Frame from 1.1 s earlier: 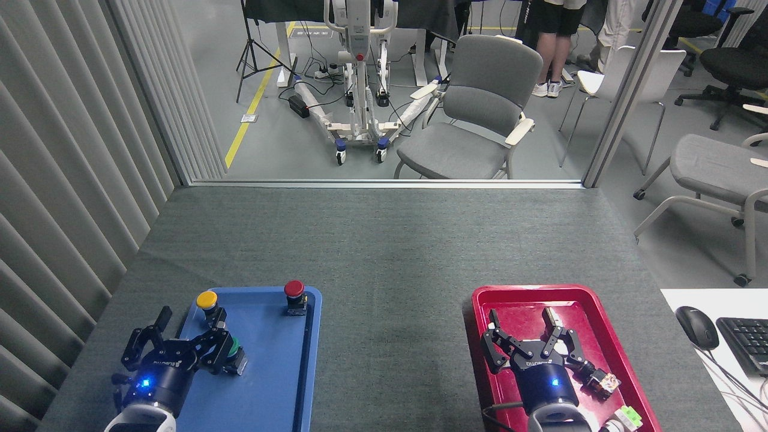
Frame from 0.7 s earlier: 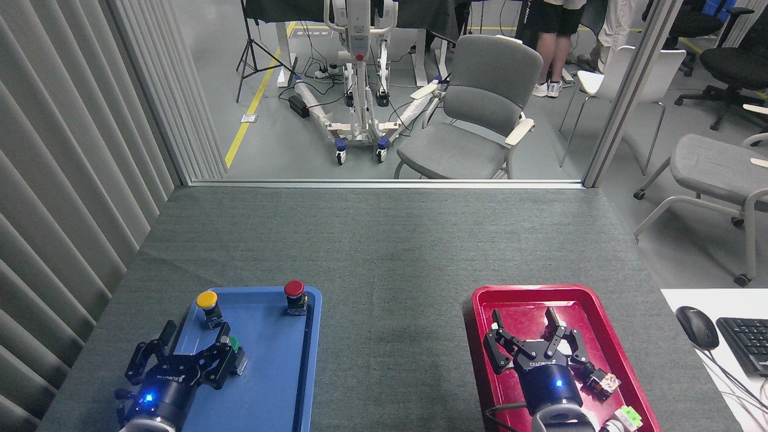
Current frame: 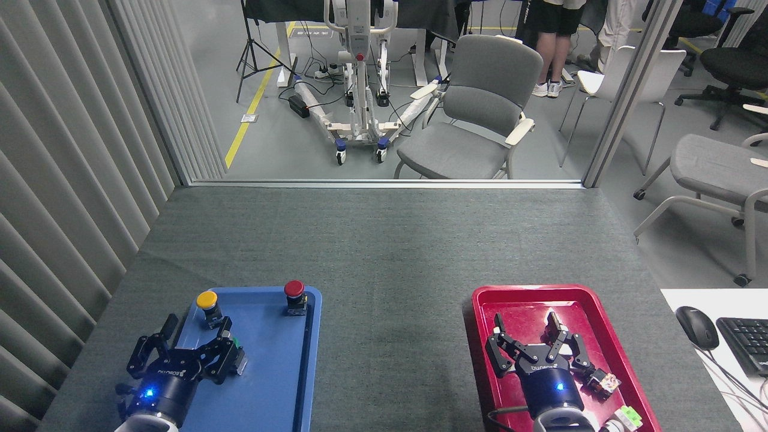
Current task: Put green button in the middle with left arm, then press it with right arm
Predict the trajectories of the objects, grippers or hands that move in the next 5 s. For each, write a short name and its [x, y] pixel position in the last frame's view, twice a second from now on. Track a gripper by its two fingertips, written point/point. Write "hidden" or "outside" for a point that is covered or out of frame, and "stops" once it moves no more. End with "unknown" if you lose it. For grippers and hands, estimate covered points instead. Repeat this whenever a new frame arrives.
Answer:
green push button: [232, 356] [232, 356] [232, 356] [232, 356] [227, 355] [289, 324] [360, 336] [384, 346] [389, 350] stops
robot's left gripper: [176, 312]/[225, 313] [190, 323]/[237, 329] [202, 344]/[247, 352] [207, 345]/[249, 353] [233, 342]/[233, 342] [282, 303]/[282, 303] [380, 328]/[380, 328] [372, 327]/[407, 352] [331, 296]/[370, 320] [177, 323]/[226, 328] [155, 330]/[206, 332]
robot's right gripper: [547, 313]/[498, 316] [545, 314]/[496, 316] [544, 316]/[496, 318] [543, 317]/[494, 319] [543, 319]/[494, 321] [543, 319]/[494, 321] [542, 321]/[495, 324] [531, 321]/[485, 325] [526, 322]/[481, 326] [514, 320]/[476, 324] [429, 315]/[427, 316]

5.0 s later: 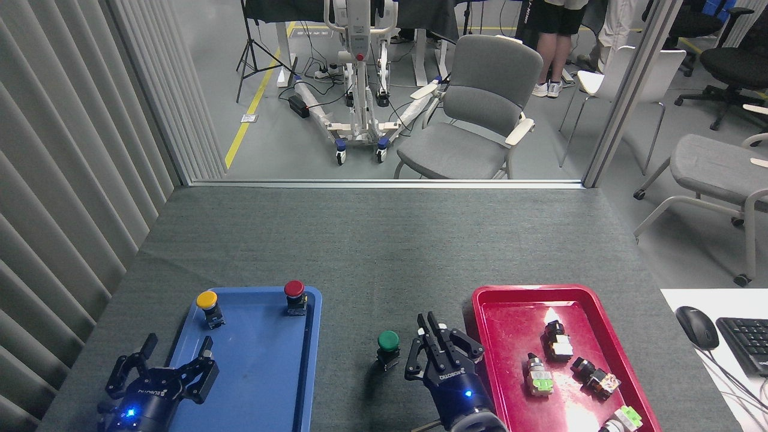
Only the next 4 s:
robot's left gripper: [155, 330]/[206, 332] [154, 331]/[205, 333] [154, 331]/[204, 333] [153, 331]/[204, 333] [152, 330]/[203, 332] [151, 332]/[202, 332] [153, 332]/[203, 332] [152, 323]/[202, 322] [151, 317]/[201, 315]
robot's right gripper: [426, 315]/[424, 316] [388, 322]/[386, 322] [388, 332]/[386, 333] [399, 322]/[389, 325] [441, 313]/[395, 316] [481, 313]/[434, 313] [536, 315]/[486, 316] [555, 323]/[505, 320] [554, 324]/[504, 321]

